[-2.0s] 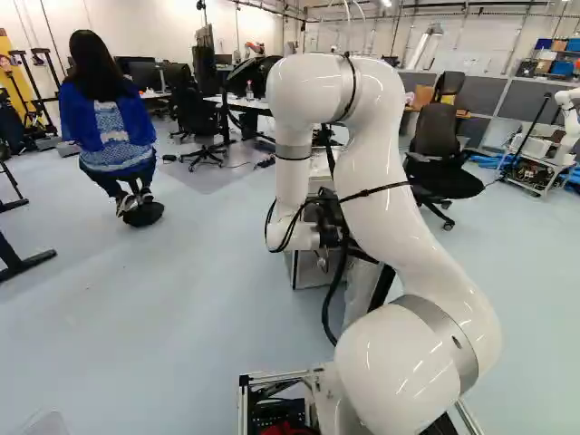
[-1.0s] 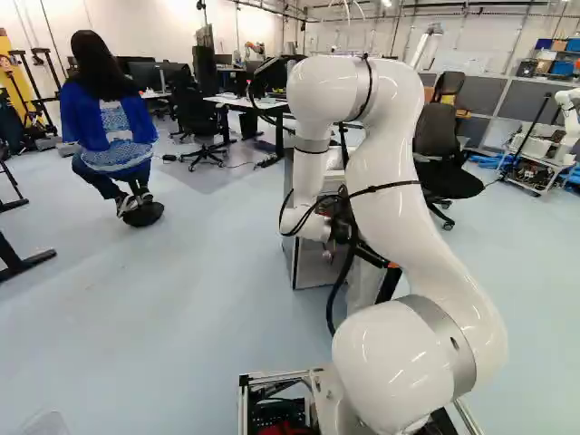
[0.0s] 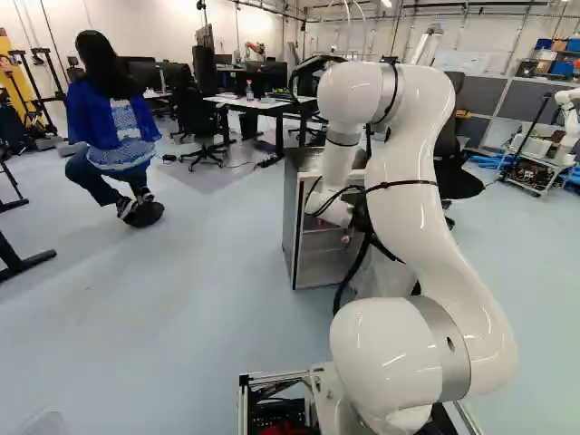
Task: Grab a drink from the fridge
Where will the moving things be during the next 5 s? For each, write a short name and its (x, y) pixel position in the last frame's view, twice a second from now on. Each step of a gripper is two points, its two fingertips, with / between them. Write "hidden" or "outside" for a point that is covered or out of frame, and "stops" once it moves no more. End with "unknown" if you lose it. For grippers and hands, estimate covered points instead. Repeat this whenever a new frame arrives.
mini fridge door: (395, 271) (406, 268) (413, 265) (419, 261) (423, 259) stops
robot's right gripper: (414, 227)/(420, 260) (427, 226)/(428, 258) (440, 223)/(437, 255) (452, 220)/(447, 251) (463, 216)/(457, 247) (463, 214)/(461, 246) (455, 207)/(468, 239) (437, 199)/(462, 228) (412, 197)/(444, 220) (386, 199)/(421, 217) (364, 198)/(399, 210)

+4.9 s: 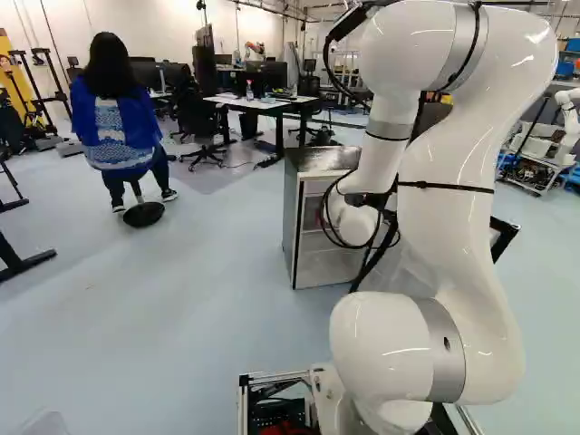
robot's right gripper: (367, 198)/(402, 211) (350, 199)/(383, 207) (336, 201)/(367, 206) (325, 210)/(354, 211) (324, 216)/(352, 218) (323, 222)/(351, 224) (322, 227)/(349, 229) (319, 228)/(345, 229) (316, 224)/(342, 225) (315, 222)/(341, 222) (313, 220)/(338, 220)

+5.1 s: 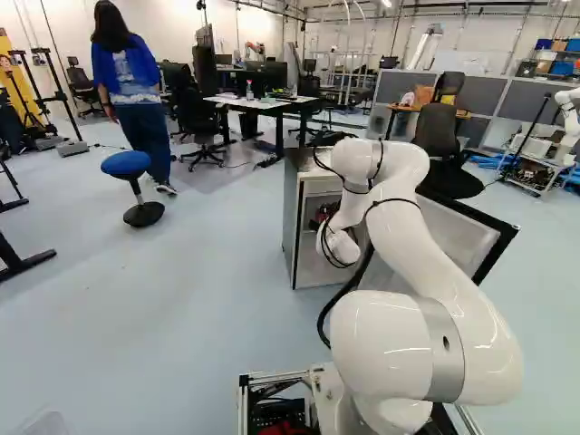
robot's right gripper: (313, 220)/(338, 220) (311, 221)/(336, 221) (312, 221)/(335, 221) (314, 221)/(332, 221) (314, 220)/(332, 219) (313, 219)/(330, 219) (311, 219)/(328, 219) (309, 218)/(327, 217) (313, 217)/(322, 217) stops

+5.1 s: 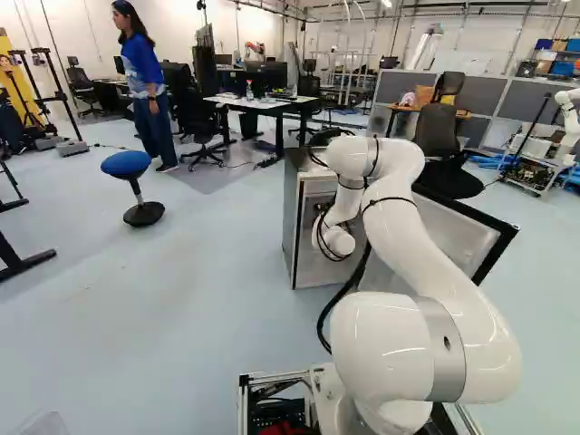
robot's right gripper: (315, 220)/(323, 220) (316, 220)/(325, 220) (318, 220)/(328, 220) (322, 220)/(332, 220) (326, 219)/(336, 219) (328, 217)/(339, 217) (329, 213)/(340, 213) (330, 207)/(341, 207) (331, 199)/(343, 199) (331, 191)/(343, 191) (330, 183)/(342, 182)

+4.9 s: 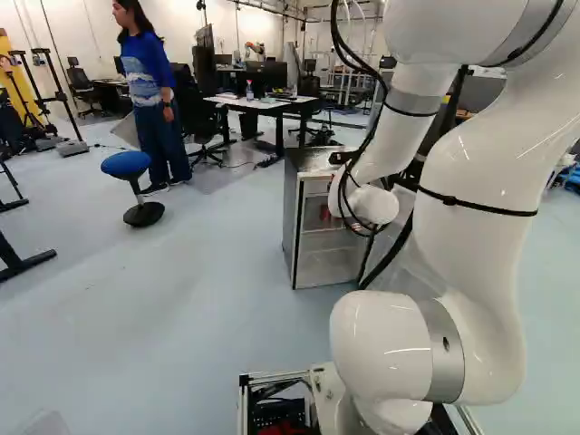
robot's right gripper: (330, 185)/(342, 184) (331, 176)/(342, 176) (331, 168)/(343, 168) (332, 161)/(344, 160) (332, 163)/(343, 162) (332, 161)/(343, 160) (332, 161)/(343, 160) (324, 161)/(354, 160) (329, 165)/(360, 164) (343, 162)/(377, 162) (360, 162)/(395, 164)

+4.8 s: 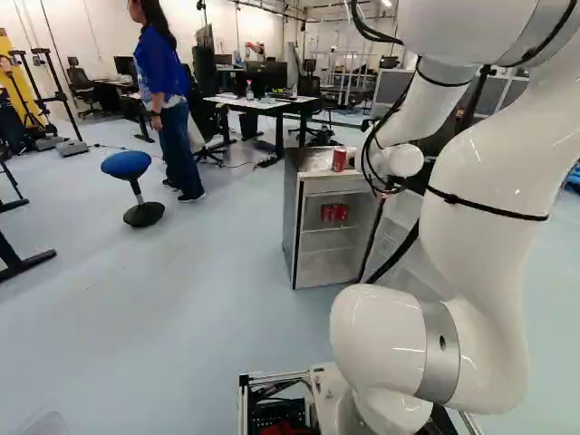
robot's right gripper: (354, 162)/(389, 163) (369, 163)/(405, 165) (384, 165)/(423, 169) (400, 166)/(440, 173) (413, 168)/(455, 177) (424, 168)/(466, 181) (430, 173)/(471, 188) (439, 171)/(480, 186) (439, 171)/(478, 185) (438, 172)/(475, 186) (435, 174)/(471, 189)

